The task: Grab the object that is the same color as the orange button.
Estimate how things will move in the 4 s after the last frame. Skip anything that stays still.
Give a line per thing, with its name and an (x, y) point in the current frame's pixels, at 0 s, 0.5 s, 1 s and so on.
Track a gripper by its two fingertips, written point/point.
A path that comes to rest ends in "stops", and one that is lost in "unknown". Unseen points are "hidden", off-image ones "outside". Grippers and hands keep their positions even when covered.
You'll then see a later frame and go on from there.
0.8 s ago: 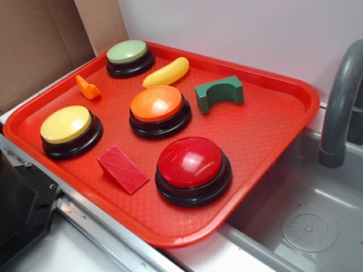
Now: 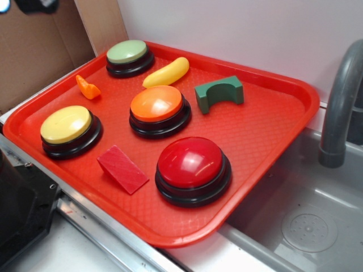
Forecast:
small orange plastic toy: (88, 88) (88, 88) (88, 88) (88, 88) (88, 88) (88, 88) (79, 87) (65, 53) (60, 20)
robot's right gripper: (8, 14)/(46, 15) (31, 50)/(80, 45) (46, 73)/(90, 66) (59, 83)/(99, 73) (74, 99)/(110, 87) (85, 104)/(112, 94) (83, 104)/(102, 99) (73, 62)/(92, 66) (78, 16)/(95, 24)

